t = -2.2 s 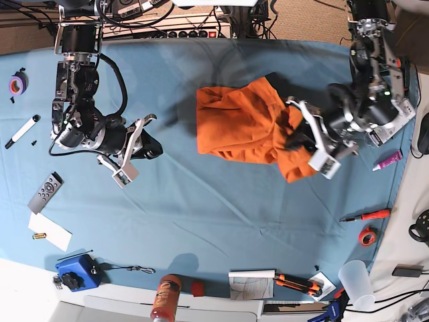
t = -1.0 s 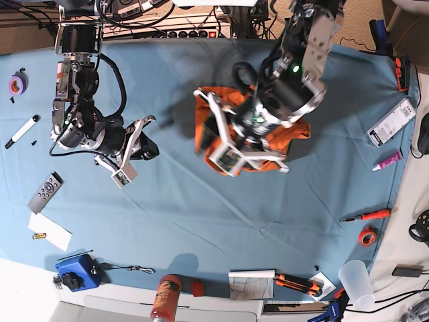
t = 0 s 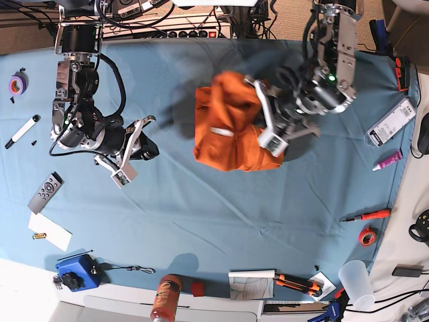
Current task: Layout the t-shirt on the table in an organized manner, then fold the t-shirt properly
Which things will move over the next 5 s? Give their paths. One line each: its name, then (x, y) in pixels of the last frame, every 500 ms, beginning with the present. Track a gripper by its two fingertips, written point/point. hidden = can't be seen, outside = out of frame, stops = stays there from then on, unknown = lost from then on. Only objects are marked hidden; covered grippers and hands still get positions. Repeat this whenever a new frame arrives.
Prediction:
orange t-shirt: (236, 127) (239, 127) (241, 125) (241, 124) (244, 123) (245, 123) (244, 123) (244, 123) (249, 122) (246, 121) (200, 139)
robot's left gripper: (253, 127)/(253, 126) (229, 126)/(229, 125) (226, 122)/(226, 121) (253, 146)/(253, 146) (280, 140)/(280, 140) (293, 154)/(292, 154) (292, 148)/(292, 147) stops
robot's right gripper: (157, 146)/(155, 147) (162, 147)/(160, 148) (193, 146)/(191, 147) (227, 119)/(225, 121) (234, 117)/(232, 118) (216, 142)/(208, 152) (182, 128)/(167, 138) (208, 107)/(197, 113) (238, 98)/(228, 106) (239, 95)/(237, 97) (166, 127)/(164, 129)

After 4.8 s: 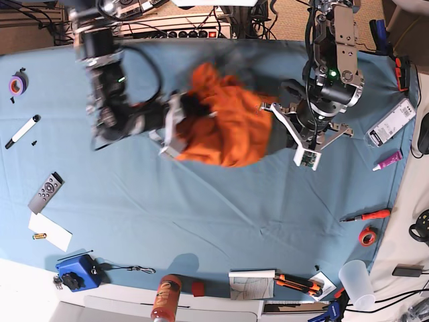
orange t-shirt: (224, 121) (190, 145) (171, 156) (165, 143) (151, 137) (141, 138) (137, 142) stops
robot's left gripper: (292, 150)/(291, 150) (292, 150)/(292, 150) (292, 146)/(291, 146) (292, 145)/(291, 145) (292, 146)/(291, 145) (292, 145)/(291, 145) (291, 145)/(291, 145) (291, 147)/(291, 146) (292, 143)/(291, 143) (320, 143)/(319, 143) (365, 128)/(365, 128)
robot's right gripper: (206, 103)/(205, 105) (145, 159)/(143, 161) (156, 150)/(154, 152) (160, 104)/(158, 106) (137, 97)/(132, 102) (116, 119)/(112, 123) (100, 125)/(98, 127) (98, 128)/(88, 135) (61, 159)/(58, 161) (90, 162)/(90, 162) (75, 140)/(75, 140)

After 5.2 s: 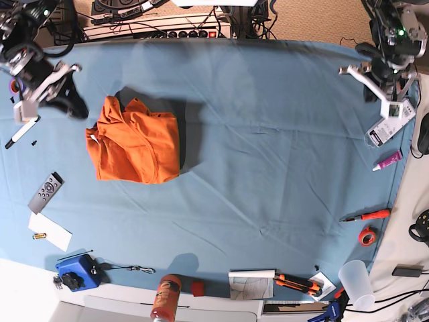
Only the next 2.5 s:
robot's left gripper: (371, 104)/(370, 104) (365, 43)/(365, 43) outside outside outside outside
robot's right gripper: (88, 112)/(88, 112) (95, 50)/(94, 50) outside outside outside (152, 8)/(152, 8)

